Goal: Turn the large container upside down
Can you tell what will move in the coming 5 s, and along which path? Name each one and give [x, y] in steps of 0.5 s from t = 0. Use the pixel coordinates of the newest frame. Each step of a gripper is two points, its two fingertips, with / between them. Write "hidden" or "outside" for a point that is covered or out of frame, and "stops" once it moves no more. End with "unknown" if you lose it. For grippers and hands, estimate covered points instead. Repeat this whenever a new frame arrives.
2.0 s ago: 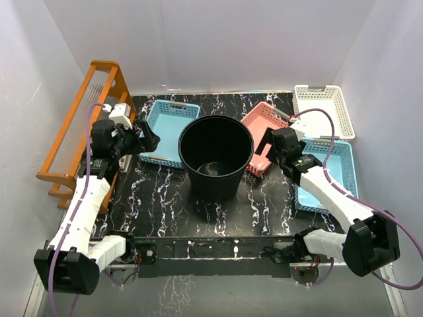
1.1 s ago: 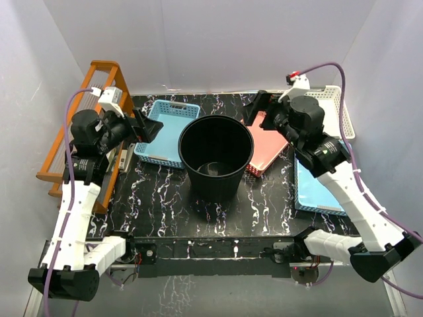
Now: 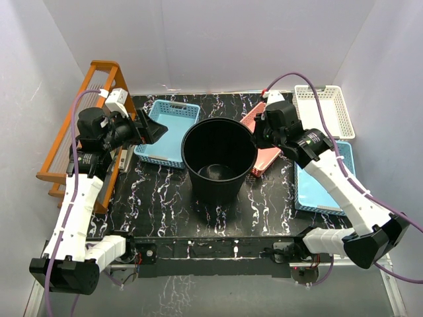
large black bucket: [219, 160] [221, 159] [220, 159] [222, 161] [220, 165] [196, 182] [186, 190] [180, 195] [185, 196] [189, 194] [189, 191]
robot's left gripper: [148, 127]/[167, 127] [142, 129]/[162, 128] [140, 136]/[160, 131] [142, 139]/[162, 133] [138, 141]/[158, 135] [130, 130]/[152, 124] [137, 144]/[158, 138] [127, 178]/[149, 165] [133, 202]/[153, 186] [142, 198]/[160, 180] [146, 172]/[163, 157]
robot's right gripper: [252, 138]/[254, 138] [245, 132]/[271, 128] [202, 173]/[217, 152] [204, 185]/[209, 177] [200, 177]/[202, 175] [195, 179]/[196, 178] [211, 175]/[212, 175] [209, 170]/[215, 169] [214, 171]/[222, 170] [216, 170]/[223, 169] [213, 172]/[220, 172]

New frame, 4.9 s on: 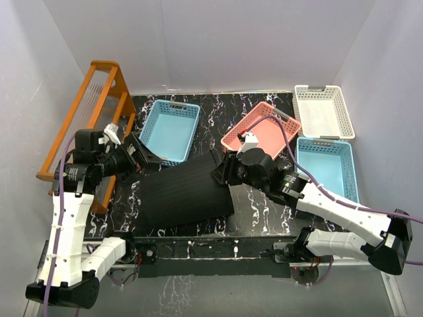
large black bucket: [188, 191] [190, 192] [193, 192] [198, 190] [201, 190] [203, 189] [203, 185] [200, 179] [190, 168] [186, 169] [186, 171]
robot's left gripper: [145, 176]/[161, 160] [140, 174]/[159, 160] [136, 193]/[156, 178] [146, 195]/[162, 179] [153, 195]/[167, 180] [155, 192]/[169, 176] [159, 191]/[171, 175] [158, 181]/[169, 165] [151, 151]/[162, 137] [162, 139]/[167, 127] [165, 140]/[170, 128]
robot's right gripper: [213, 172]/[220, 171] [213, 175]/[222, 174] [220, 171]/[232, 169] [226, 170]/[238, 168] [227, 170]/[243, 168] [235, 169]/[245, 167] [236, 168]/[240, 168] [234, 163]/[238, 163] [230, 163]/[234, 163] [221, 184]/[225, 185] [221, 193]/[224, 194]

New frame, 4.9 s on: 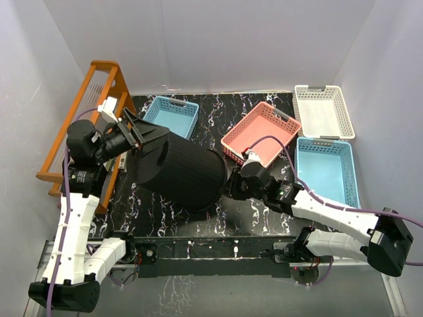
large black bucket: [183, 171] [194, 169] [210, 162] [213, 161] [213, 161] [213, 161] [213, 161] [213, 159] [208, 147] [204, 126] [201, 108]
blue perforated basket: [165, 130] [165, 130] [165, 130] [165, 130] [165, 130] [165, 130] [165, 130] [162, 141] [155, 147] [153, 142] [153, 139]
pink perforated basket: [260, 138] [260, 138] [260, 138] [260, 138] [260, 138] [260, 138] [260, 138] [261, 137] [261, 130] [262, 121] [262, 118]
robot's left gripper: [164, 140]/[169, 129] [164, 131]/[170, 120] [163, 127]/[171, 116] [150, 136]/[166, 124] [151, 153]/[168, 142] [155, 144]/[172, 133] [152, 140]/[171, 133] [161, 170]/[182, 164] [149, 187]/[171, 179] [154, 177]/[174, 169] [153, 177]/[173, 171]
robot's right gripper: [220, 191]/[223, 191] [220, 196]/[229, 197] [226, 195]/[241, 195] [244, 158]/[267, 161] [242, 165]/[264, 165] [226, 189]/[244, 183] [224, 185]/[242, 180] [224, 179]/[245, 176] [213, 166]/[234, 167] [211, 145]/[233, 148] [199, 122]/[219, 127]

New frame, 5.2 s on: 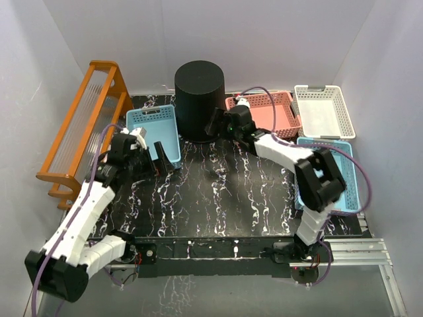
blue perforated basket: [153, 139] [153, 139] [151, 139] [159, 145] [188, 163] [213, 174] [227, 176] [235, 178] [219, 178] [205, 179] [197, 178]
robot's left gripper: [153, 174]/[174, 167] [165, 154]/[186, 149] [175, 154]/[176, 154] [175, 157]/[176, 157] [194, 180]/[194, 180] [226, 186]/[227, 186] [233, 189]/[233, 188] [229, 187]/[229, 186] [211, 193]/[210, 181] [180, 181]/[198, 172] [164, 171]/[187, 164]
robot's right gripper: [206, 128]/[226, 133] [234, 147]/[255, 150] [242, 159]/[263, 162] [241, 161]/[263, 164] [252, 148]/[277, 151] [275, 134]/[303, 140] [275, 135]/[303, 141] [275, 136]/[303, 142] [255, 151]/[279, 154] [241, 174]/[263, 175] [231, 183]/[250, 185]

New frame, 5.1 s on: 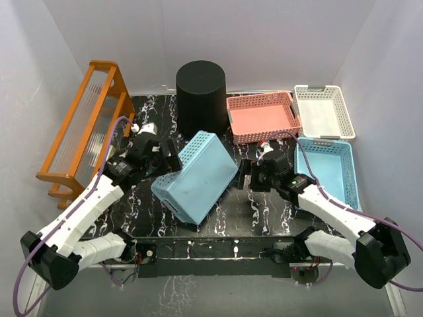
large black bucket: [201, 101] [201, 101] [201, 101] [201, 101] [194, 96] [178, 87] stops
blue perforated basket: [195, 178] [175, 180] [152, 181] [149, 180] stops
pink perforated basket: [262, 118] [262, 118] [262, 118] [262, 118] [262, 118] [262, 118] [262, 118] [253, 113] [232, 114] [218, 138] [215, 148]
robot's left gripper: [157, 169]/[181, 163] [142, 158]/[168, 155] [137, 160]/[164, 155] [156, 164]/[181, 161] [161, 166]/[184, 163] [163, 170]/[186, 167] [167, 166]/[189, 164] [166, 169]/[189, 166] [163, 168]/[185, 165] [158, 166]/[180, 163] [159, 168]/[181, 165]
robot's right gripper: [230, 183]/[249, 186] [220, 187]/[237, 191] [176, 178]/[191, 182] [220, 125]/[241, 129] [198, 110]/[216, 112] [190, 116]/[209, 111] [220, 123]/[237, 118] [226, 126]/[228, 126] [220, 112]/[222, 112] [227, 132]/[228, 133] [234, 135]/[232, 137]

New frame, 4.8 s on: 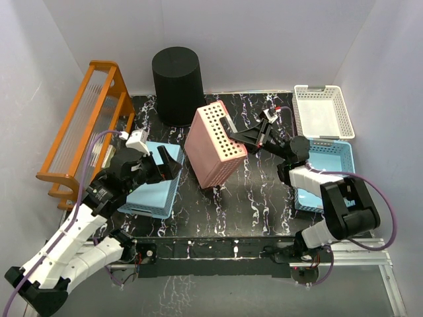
pink perforated basket: [215, 145] [215, 153] [224, 151] [229, 153] [229, 158] [242, 148] [257, 129] [259, 127] [259, 126] [253, 120] [246, 113]
blue perforated basket: [327, 176] [327, 176] [327, 176] [327, 176] [327, 176] [327, 176] [326, 176] [323, 177] [306, 174] [271, 161] [242, 147]
robot's left gripper: [159, 168]/[180, 165] [159, 168]/[181, 165] [165, 168]/[186, 165] [176, 170]/[197, 169] [190, 179]/[209, 180] [218, 178]/[235, 179] [243, 157]/[259, 157] [227, 147]/[244, 145] [226, 128]/[244, 130] [205, 131]/[226, 134] [195, 131]/[217, 133]
robot's right gripper: [230, 135]/[230, 136] [240, 136]/[239, 139] [244, 125]/[248, 137] [257, 128]/[275, 139] [255, 138]/[278, 143] [283, 143]/[308, 152] [285, 161]/[309, 171] [291, 175]/[304, 183] [287, 166]/[288, 167] [255, 164]/[256, 165] [240, 147]/[240, 148]

